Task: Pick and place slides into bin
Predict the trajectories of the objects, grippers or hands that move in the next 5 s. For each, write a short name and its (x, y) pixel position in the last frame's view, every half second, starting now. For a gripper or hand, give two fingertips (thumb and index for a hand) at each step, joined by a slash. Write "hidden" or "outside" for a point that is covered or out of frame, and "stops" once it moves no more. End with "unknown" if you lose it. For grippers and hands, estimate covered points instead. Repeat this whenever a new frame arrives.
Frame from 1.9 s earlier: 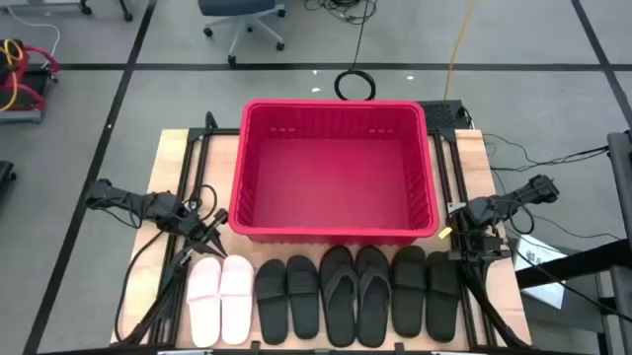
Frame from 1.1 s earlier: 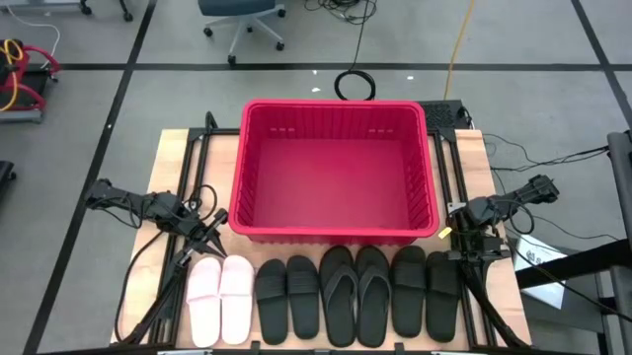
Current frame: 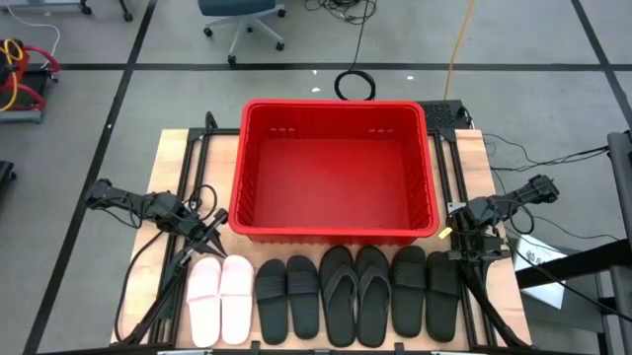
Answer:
passer-by's hand: outside outside outside (103, 184)/(109, 192) (130, 91)/(130, 101) (70, 35)/(66, 44) (19, 10)/(15, 18) outside outside outside outside
robot's left gripper: (225, 259)/(224, 260) (225, 259)/(224, 260) (225, 259)/(225, 260) (226, 259)/(224, 260) (225, 259)/(225, 259) (231, 251)/(231, 253) (227, 228)/(226, 229) (229, 213)/(229, 213) (230, 206)/(229, 209) (241, 191)/(241, 191) (250, 182)/(250, 182)
robot's right gripper: (480, 290)/(480, 290) (494, 285)/(494, 285) (484, 274)/(484, 274) (471, 256)/(471, 256) (467, 226)/(467, 226) (466, 226)/(466, 226) (433, 207)/(433, 207) (426, 195)/(426, 195) (440, 224)/(440, 224) (461, 245)/(461, 245) (462, 259)/(462, 259)

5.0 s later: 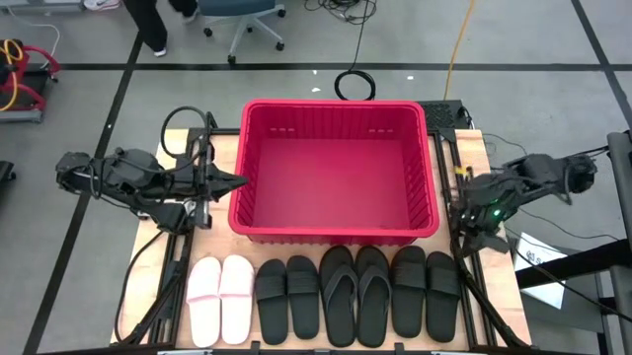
robot's left gripper: (250, 182)/(250, 182) (261, 182)/(261, 183) stops
robot's right gripper: (462, 259)/(462, 259) (455, 275)/(455, 275) (462, 283)/(462, 282) (463, 281)/(463, 281) (466, 276)/(466, 276) (460, 279)/(460, 279) (457, 286)/(457, 284) (452, 287)/(452, 284) (450, 285)/(451, 282) (452, 288)/(452, 282) (452, 279)/(451, 273)

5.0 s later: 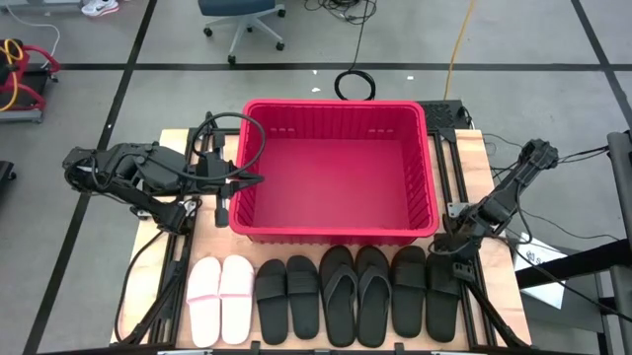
black slide sandal: (442, 297) (442, 297) (447, 304) (448, 304) (452, 307) (458, 309) (457, 287) (439, 222) (434, 166) (413, 132) (380, 141)
robot's right gripper: (452, 279)/(451, 273) (446, 273)/(445, 266) (448, 291)/(446, 286) (450, 292)/(448, 288) (449, 296)/(449, 296) (463, 294)/(463, 294) (471, 275)/(471, 275) (454, 206)/(453, 206) (455, 160)/(455, 160) (434, 146)/(434, 146) (371, 153)/(371, 153)

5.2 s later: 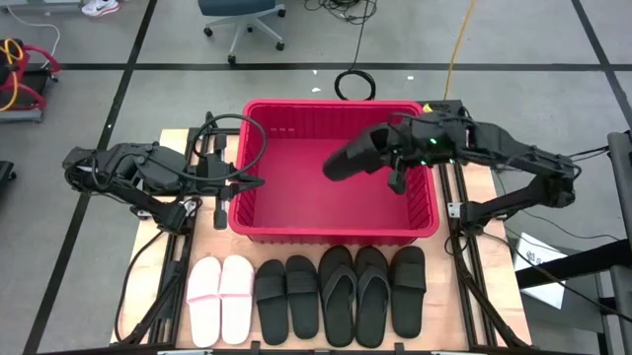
black slide sandal: (367, 152) (382, 174) (384, 175) (386, 177) (385, 181) stops
robot's right gripper: (372, 158)/(372, 158) (383, 174)/(383, 174) (386, 177)/(386, 177) (386, 168)/(386, 168) (381, 167)/(381, 166) (380, 168)/(380, 166) (383, 167)/(384, 159) (384, 164)/(385, 152) (391, 164)/(392, 157) (400, 216)/(400, 216) (433, 278)/(433, 278)

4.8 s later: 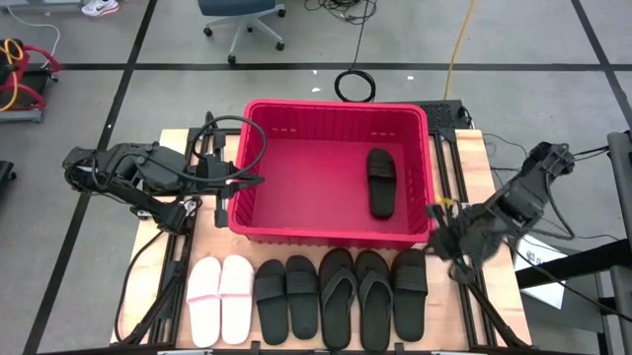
robot's right gripper: (420, 257)/(420, 257) (446, 293)/(446, 293) (454, 300)/(454, 300) (441, 296)/(441, 296) (429, 298)/(429, 293) (419, 290)/(421, 279) (416, 288)/(417, 281) (413, 298)/(414, 291) (412, 303)/(414, 296) (419, 295)/(419, 295) (425, 290)/(425, 290)

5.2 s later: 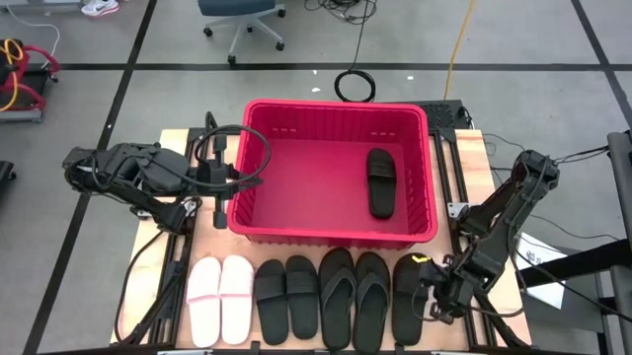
robot's right gripper: (438, 301)/(438, 301) (444, 324)/(444, 324) (428, 306)/(428, 306) (426, 310)/(426, 308) (426, 308)/(426, 299) (430, 284)/(431, 277) (430, 279)/(431, 273) (428, 281)/(427, 276) (428, 276)/(428, 272) stops

